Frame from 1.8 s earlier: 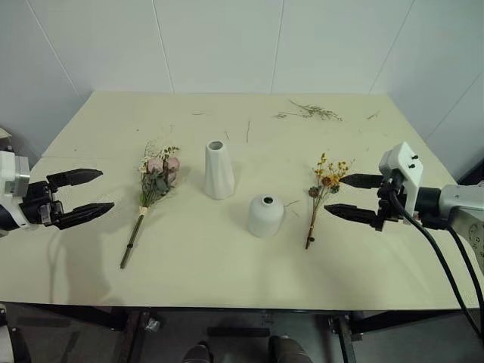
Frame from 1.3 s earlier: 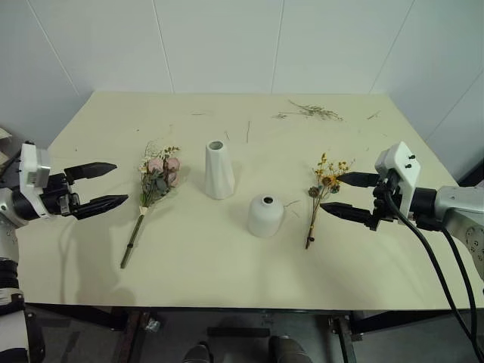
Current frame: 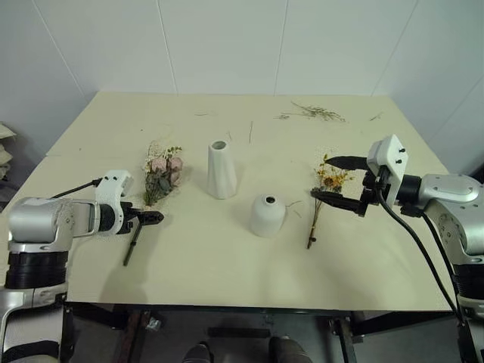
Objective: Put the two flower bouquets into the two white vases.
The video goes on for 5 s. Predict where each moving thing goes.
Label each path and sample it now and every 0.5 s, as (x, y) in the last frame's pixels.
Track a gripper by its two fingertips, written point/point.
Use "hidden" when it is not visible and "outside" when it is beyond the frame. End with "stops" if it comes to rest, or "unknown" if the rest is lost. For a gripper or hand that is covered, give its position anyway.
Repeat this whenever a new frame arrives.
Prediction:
pink rose bouquet: (153, 189) (157, 188) (167, 171) (160, 69) (169, 4) (185, 10) (200, 28) (203, 32) (205, 37) (213, 54) (218, 66)
left gripper: (163, 216)/(158, 220) (160, 209)/(158, 211) (165, 195)/(163, 197) (174, 96)/(171, 96) (194, 26)/(191, 26) (211, 38)/(207, 38) (221, 63)/(217, 63) (223, 69)/(219, 69) (224, 74)/(220, 74) (229, 93)/(226, 93) (232, 108)/(228, 107)
right gripper: (324, 160)/(310, 193) (330, 164)/(314, 195) (335, 163)/(318, 194) (345, 159)/(325, 191) (357, 154)/(335, 184) (362, 146)/(337, 174) (359, 151)/(334, 178) (359, 154)/(334, 181) stops

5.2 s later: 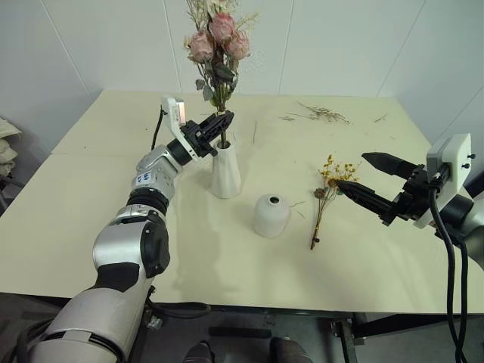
pink rose bouquet: (220, 70) (234, 100) (234, 100) (230, 100) stops
yellow dried flower bouquet: (327, 194) (327, 194) (327, 194) (324, 194) (324, 194) (320, 193) (320, 189) (335, 133) (327, 66) (271, 80) (258, 90)
left gripper: (233, 113)/(229, 111) (242, 124)/(220, 113) (216, 143)/(207, 120) (164, 164)/(160, 136) (135, 198)/(143, 162) (131, 205)/(142, 164) (137, 202)/(147, 162) (146, 195)/(155, 158) (153, 191)/(161, 158) (150, 189)/(155, 155) (146, 184)/(148, 149)
right gripper: (361, 155)/(336, 182) (361, 155)/(336, 182) (352, 174)/(329, 200) (317, 217)/(321, 219) (309, 217)/(312, 218) (307, 211)/(310, 211) (314, 205)/(316, 206) (325, 161)/(326, 163) (309, 117)/(308, 119) (263, 138)/(260, 140) (253, 148)/(251, 151)

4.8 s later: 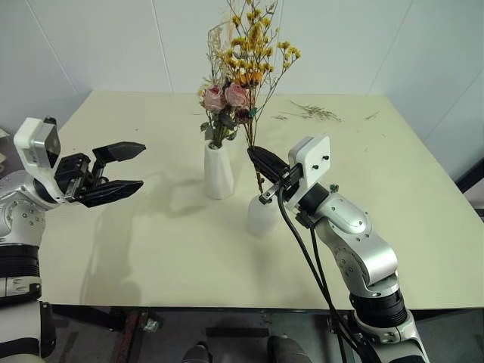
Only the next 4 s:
yellow dried flower bouquet: (255, 88) (264, 95) (267, 100) (270, 105) (266, 118) (263, 135) (267, 149) (272, 154) (275, 154)
left gripper: (144, 182)/(146, 147) (150, 188)/(152, 153) (152, 188)/(155, 153) (155, 188)/(158, 154) (156, 188)/(159, 154) (156, 189)/(159, 155) (157, 188)/(160, 154) (156, 187)/(158, 152) (155, 185)/(156, 151)
right gripper: (250, 147)/(248, 150) (258, 150)/(256, 153) (259, 154)/(257, 157) (261, 159)/(259, 162) (258, 167)/(256, 170) (258, 177)/(255, 180) (262, 186)/(260, 192) (283, 187)/(275, 203) (315, 182)/(296, 214)

